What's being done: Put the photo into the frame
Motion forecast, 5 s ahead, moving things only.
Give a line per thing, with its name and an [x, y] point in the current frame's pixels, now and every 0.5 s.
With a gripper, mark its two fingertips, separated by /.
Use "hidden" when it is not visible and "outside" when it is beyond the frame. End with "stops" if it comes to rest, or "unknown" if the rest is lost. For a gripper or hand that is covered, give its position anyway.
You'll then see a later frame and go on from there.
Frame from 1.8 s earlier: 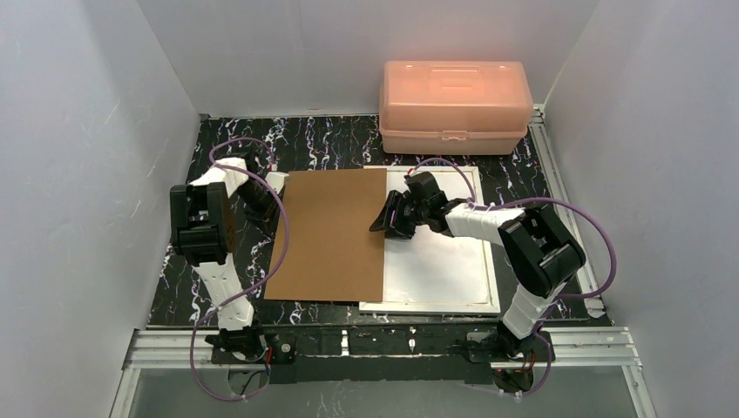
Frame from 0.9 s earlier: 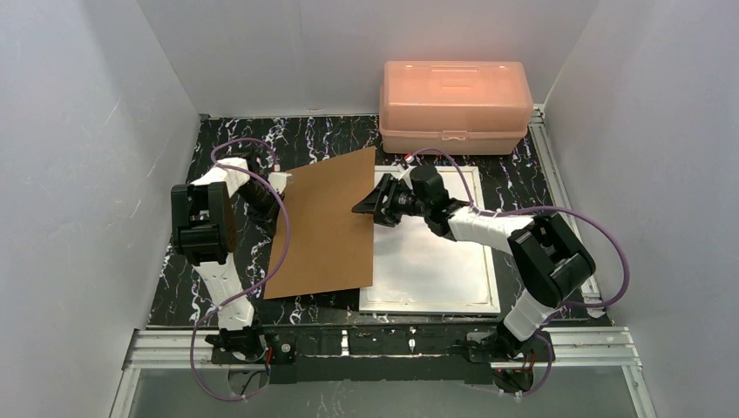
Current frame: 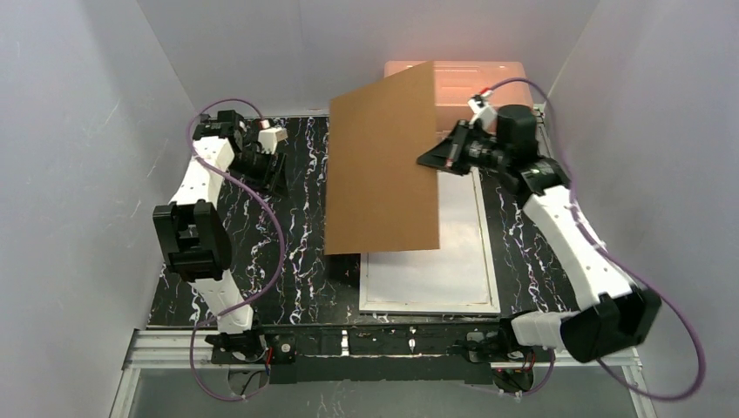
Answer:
brown backing board: [381, 167] [425, 202] [425, 211] [422, 212] [420, 212] [418, 214] [417, 216] [416, 218] [416, 220] [415, 221] [412, 227]
robot's left gripper: [279, 196]/[290, 197] [329, 209]/[338, 210] [353, 217]/[360, 218] [351, 218]/[356, 219] [350, 220]/[355, 221] [348, 220]/[353, 221] stops
robot's right gripper: [417, 159]/[417, 160] [456, 189]/[456, 189] [456, 199]/[456, 199] [452, 198]/[452, 198] [451, 195]/[451, 195] [449, 199]/[449, 199] [449, 201]/[449, 202] [451, 206]/[451, 206] [451, 208]/[451, 208] [450, 209]/[450, 209] [450, 217]/[456, 220]

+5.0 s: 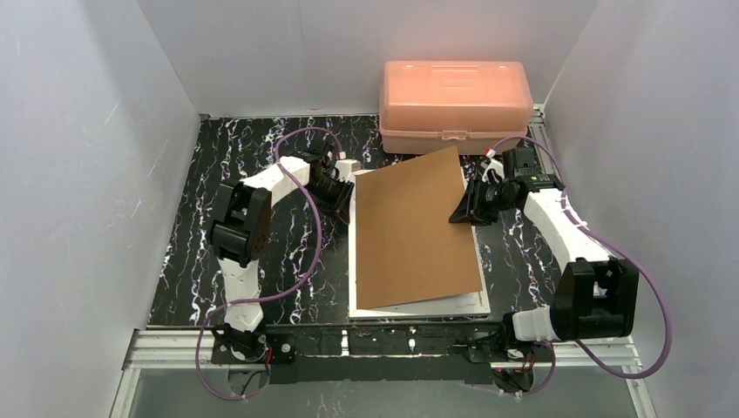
robot's right gripper: [450, 219]/[458, 222] [444, 229]/[464, 233] [445, 226]/[474, 230] [446, 214]/[465, 217] [443, 224]/[458, 227] [443, 186]/[462, 192] [435, 187]/[444, 190] [430, 184]/[446, 188] [456, 202]/[480, 214] [444, 251]/[446, 252] [447, 274]/[457, 277]

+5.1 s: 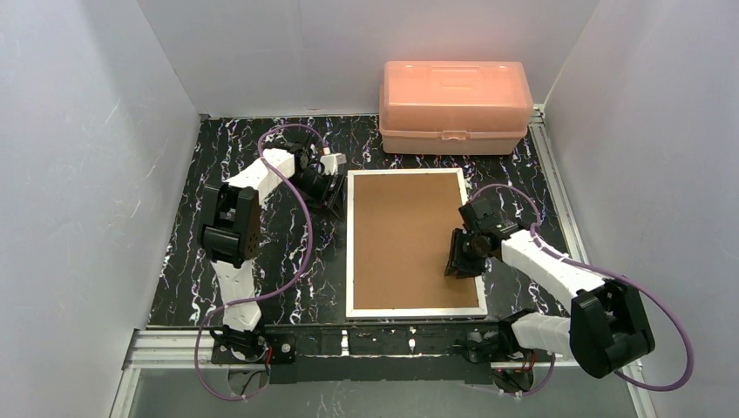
robot's left gripper: [332, 219]/[344, 219] [336, 216]/[348, 215] [339, 222]/[348, 220] [341, 225]/[348, 224] [343, 229]/[349, 228] [347, 229]/[350, 229] [348, 229]/[350, 229] [348, 229]/[350, 229] [348, 229]/[350, 229] [347, 228]/[348, 228] [335, 224]/[342, 223]
robot's right gripper: [446, 272]/[458, 275] [465, 223]/[478, 232] [466, 221]/[477, 230] [464, 225]/[472, 232] [464, 226]/[471, 232] [463, 226]/[469, 231] [463, 226]/[468, 231] [461, 227]/[466, 231] [460, 227]/[464, 232] [459, 202]/[471, 212] [463, 213]/[482, 229]

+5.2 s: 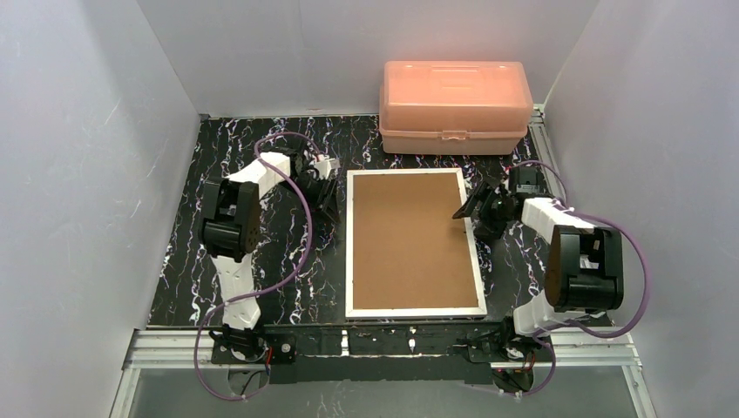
brown backing board: [412, 239] [365, 236] stops
white picture frame: [412, 240] [365, 236] stops
robot's left gripper: [332, 224]/[339, 223] [303, 225]/[309, 223] [290, 228]/[297, 225] [294, 242]/[297, 241] stops
robot's right gripper: [454, 215]/[473, 231] [406, 206]/[425, 219] [413, 220]/[434, 231] [416, 279]/[433, 289] [413, 278]/[428, 287] [414, 280]/[428, 288] [414, 283]/[425, 290] [416, 284]/[427, 289] [416, 282]/[427, 287] [420, 278]/[431, 283] [419, 276]/[430, 281]

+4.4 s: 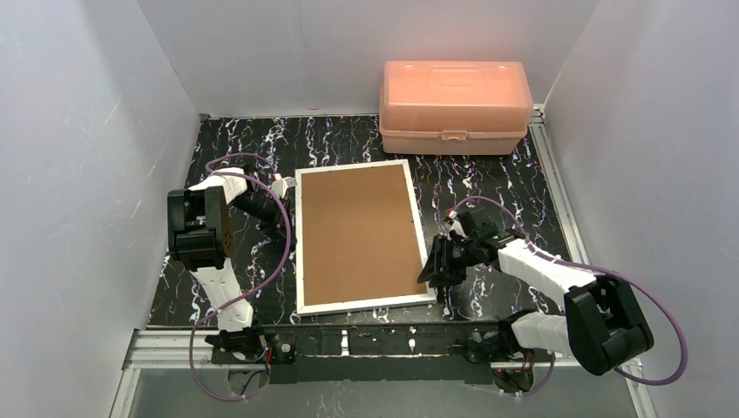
robot's left gripper: [297, 242]/[297, 242] [297, 242]/[297, 242] [297, 242]/[297, 242] [297, 242]/[297, 242] [297, 242]/[297, 242] [297, 242]/[297, 242] [297, 242]/[297, 242] [297, 242]/[297, 242] [297, 243]/[297, 243] [299, 232]/[299, 232] [294, 211]/[298, 210]
robot's right gripper: [419, 279]/[430, 284] [419, 276]/[430, 281] [418, 279]/[428, 284] [418, 280]/[428, 285] [418, 281]/[427, 285] [417, 281]/[426, 286] [416, 281]/[424, 286] [416, 282]/[423, 286] [412, 281]/[419, 285] [399, 210]/[410, 214] [404, 184]/[415, 188]

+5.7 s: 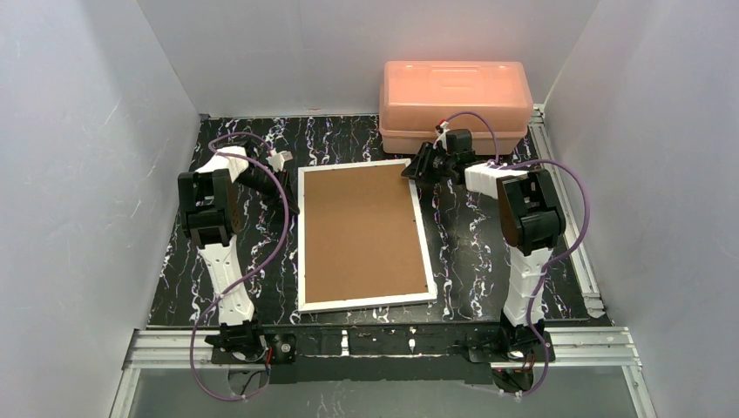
brown backing board: [363, 232] [363, 232] [363, 232] [362, 232] [361, 232] [361, 232] [361, 232] [361, 232] [353, 230] [342, 227] [333, 225]
white picture frame: [363, 233] [363, 233] [363, 233] [362, 233] [361, 233] [361, 233] [361, 233] [361, 233] [353, 231] [342, 228] [333, 225]
robot's left gripper: [298, 213]/[299, 212] [300, 212]/[300, 212] [299, 212]/[299, 212] [299, 213]/[299, 213] [299, 213]/[299, 213] [298, 212]/[300, 211] [289, 223]/[291, 222] [287, 245]/[288, 245] [294, 257]/[294, 258] [282, 271]/[283, 271] [288, 246]/[291, 250]
robot's right gripper: [403, 172]/[411, 176] [403, 173]/[410, 176] [402, 173]/[409, 176] [400, 173]/[407, 177] [382, 187]/[388, 190] [390, 172]/[403, 176] [397, 181]/[408, 186] [402, 179]/[423, 188] [391, 192]/[415, 198] [343, 169]/[367, 172] [342, 173]/[369, 170]

